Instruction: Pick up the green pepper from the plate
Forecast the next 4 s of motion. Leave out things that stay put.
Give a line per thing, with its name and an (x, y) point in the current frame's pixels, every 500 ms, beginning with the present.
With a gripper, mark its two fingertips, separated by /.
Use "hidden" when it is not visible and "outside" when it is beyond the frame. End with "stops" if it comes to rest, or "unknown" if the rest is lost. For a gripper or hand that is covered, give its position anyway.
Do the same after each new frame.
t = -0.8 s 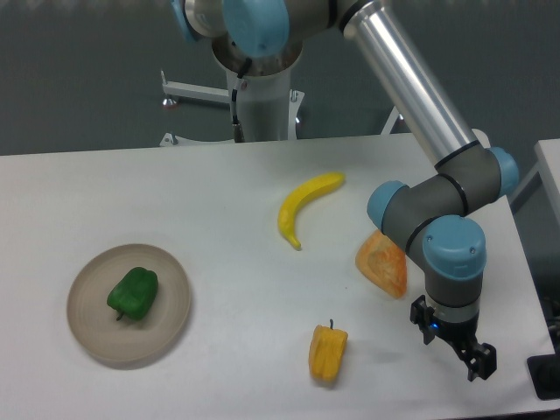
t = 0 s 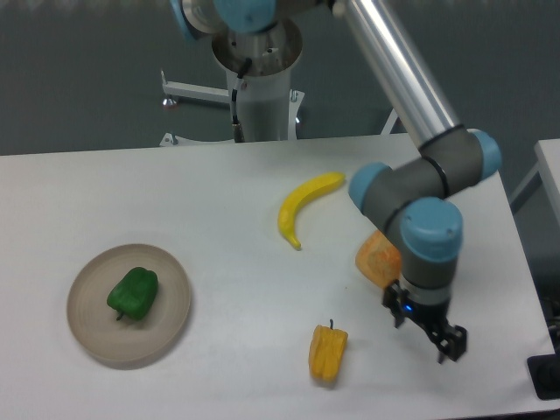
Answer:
green pepper: (133, 293) (133, 293) (133, 293) (133, 293) (133, 293) (132, 295) (141, 298) (230, 298) (311, 290)
gripper: (446, 360)/(406, 328) (354, 315)/(308, 292) (242, 290)/(194, 274) (172, 281)/(127, 263) (159, 288)/(117, 269) (151, 291)/(125, 279) (145, 290)/(131, 284) (240, 295)/(225, 289) (339, 280)/(325, 272)

